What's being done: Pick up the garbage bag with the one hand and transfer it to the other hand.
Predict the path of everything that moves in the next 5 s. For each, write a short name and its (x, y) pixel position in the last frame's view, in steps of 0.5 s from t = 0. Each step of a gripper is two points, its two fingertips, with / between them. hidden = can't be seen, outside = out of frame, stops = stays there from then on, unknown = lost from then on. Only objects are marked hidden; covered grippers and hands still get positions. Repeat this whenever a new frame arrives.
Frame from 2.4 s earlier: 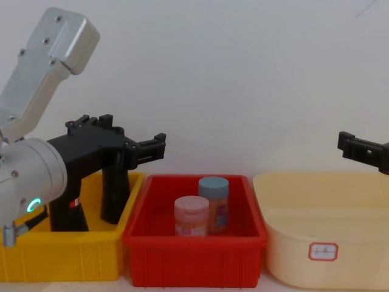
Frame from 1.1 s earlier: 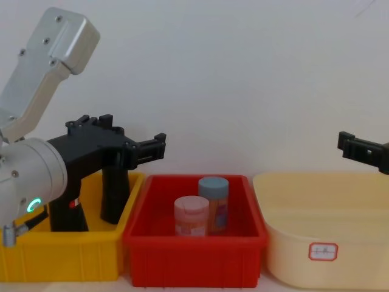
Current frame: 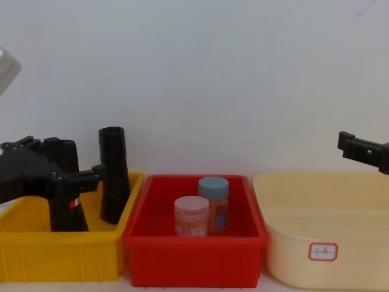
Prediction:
black garbage bag roll: (64, 193) (64, 193) (64, 193) (64, 193) (64, 193) (64, 193) (64, 193) (65, 193) (65, 193) (64, 186) (64, 150)
left gripper: (101, 178)/(53, 147) (79, 179)/(33, 152) (56, 181)/(13, 156) (63, 182)/(21, 159) (75, 185)/(33, 164) (83, 190)/(41, 171) (88, 193)/(47, 173) (91, 191)/(52, 172) (88, 187)/(60, 173) (86, 177)/(63, 166) (86, 139)/(62, 130)

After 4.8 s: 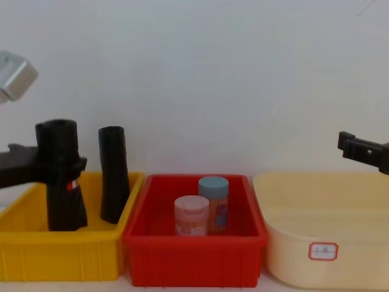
black garbage bag roll: (62, 176) (67, 111) (95, 69) (161, 72) (212, 77) (230, 77) (235, 77) (241, 76) stops
left gripper: (84, 166)/(61, 155) (88, 98)/(64, 91) (115, 53)/(91, 50) (180, 54)/(159, 54) (230, 58)/(212, 58) (249, 58)/(231, 58) (255, 58)/(237, 58) (260, 58)/(243, 58) stops
right gripper: (342, 142)/(388, 131) (342, 142)/(388, 131) (342, 142)/(388, 131) (342, 142)/(388, 131) (342, 142)/(388, 131) (321, 143)/(366, 131) (286, 144)/(328, 130) (252, 144)/(290, 129) (237, 148)/(273, 131) (235, 154)/(270, 135) (234, 150)/(265, 132)

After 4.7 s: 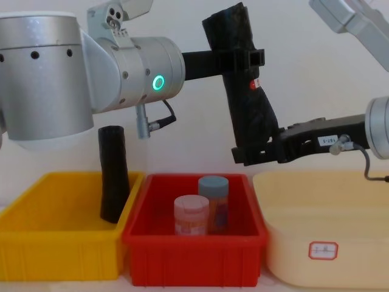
black garbage bag roll: (241, 76) (241, 76) (241, 76) (241, 76) (241, 76) (241, 74) (242, 73) (253, 67) (278, 65) (300, 75) (319, 95)
left gripper: (263, 58)/(246, 58) (263, 58)/(246, 58) (263, 58)/(246, 58) (263, 58)/(246, 58) (263, 58)/(246, 58) (266, 58)/(244, 58) (269, 57)/(243, 57) (277, 57)/(239, 57) (278, 57)/(238, 57) (271, 58)/(231, 58) (233, 66)/(197, 65)
right gripper: (235, 156)/(268, 136) (233, 146)/(263, 129) (231, 136)/(259, 122) (221, 128)/(250, 116) (217, 123)/(244, 113) (218, 120)/(239, 113) (219, 118)/(233, 113) (228, 112)/(242, 108) (253, 108)/(266, 105) (275, 115)/(288, 111) (294, 134)/(307, 130)

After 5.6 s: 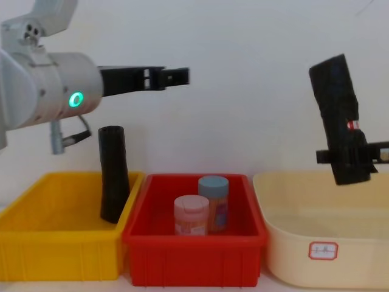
black garbage bag roll: (342, 120) (325, 217) (317, 223) stops
left gripper: (188, 76)/(156, 74) (132, 92)/(104, 89) (113, 99)/(85, 96) (107, 100)/(80, 97) stops
right gripper: (318, 157)/(330, 153) (324, 175)/(344, 171) (324, 181)/(353, 175) (300, 169)/(331, 164) (248, 165)/(282, 159) (205, 178)/(239, 169) (196, 190)/(229, 178) (185, 201)/(217, 187) (178, 210)/(208, 196) (177, 217)/(204, 202) (179, 218)/(195, 208)

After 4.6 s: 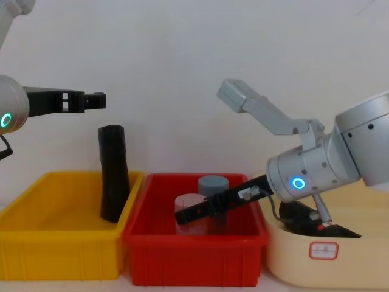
pink-lidded toothpick jar: (192, 222) (195, 220) (200, 212) (219, 183) (253, 136) (306, 138) (353, 165) (374, 217) stops
right gripper: (177, 218)/(203, 204) (179, 218)/(194, 208) (184, 208)/(197, 199) (204, 174)/(216, 167) (239, 127)/(252, 122) (291, 129)/(302, 124) (336, 156)/(347, 151) (344, 175)/(371, 167) (337, 155)/(366, 148) (322, 123)/(354, 119) (314, 107)/(360, 100)

